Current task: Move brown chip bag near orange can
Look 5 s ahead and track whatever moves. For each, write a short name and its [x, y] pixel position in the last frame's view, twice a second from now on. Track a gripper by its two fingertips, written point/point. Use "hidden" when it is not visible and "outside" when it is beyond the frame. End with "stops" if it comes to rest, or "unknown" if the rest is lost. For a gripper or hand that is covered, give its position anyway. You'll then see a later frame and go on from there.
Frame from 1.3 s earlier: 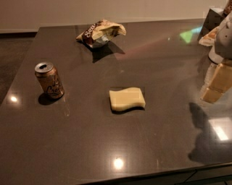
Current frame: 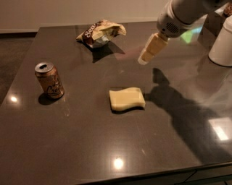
brown chip bag: [101, 34] [101, 34] [101, 34] [101, 34] [101, 34] [99, 33] [98, 34] [95, 42] [87, 52] [77, 63] [71, 69]
orange soda can: [50, 81] [50, 81] [50, 81] [50, 81] [50, 81] [50, 81] [50, 81] [50, 81] [48, 81] [46, 82] [43, 83]
robot gripper: [142, 63]/[142, 58] [129, 57]/[130, 51] [117, 50]/[117, 44] [110, 46]/[111, 40] [104, 42]/[105, 36] [103, 38]/[104, 33] [105, 32]/[105, 28] [104, 37]/[104, 33] [96, 47]/[96, 42] [86, 58]/[85, 52] [80, 66]/[79, 54]

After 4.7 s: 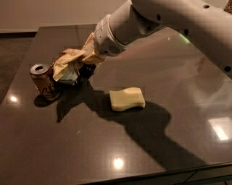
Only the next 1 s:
brown chip bag: [74, 67] [70, 71] [67, 74]
orange soda can: [45, 82] [42, 84] [38, 86]
robot gripper: [83, 62]/[81, 55] [79, 68]/[77, 53] [76, 74]/[74, 52]

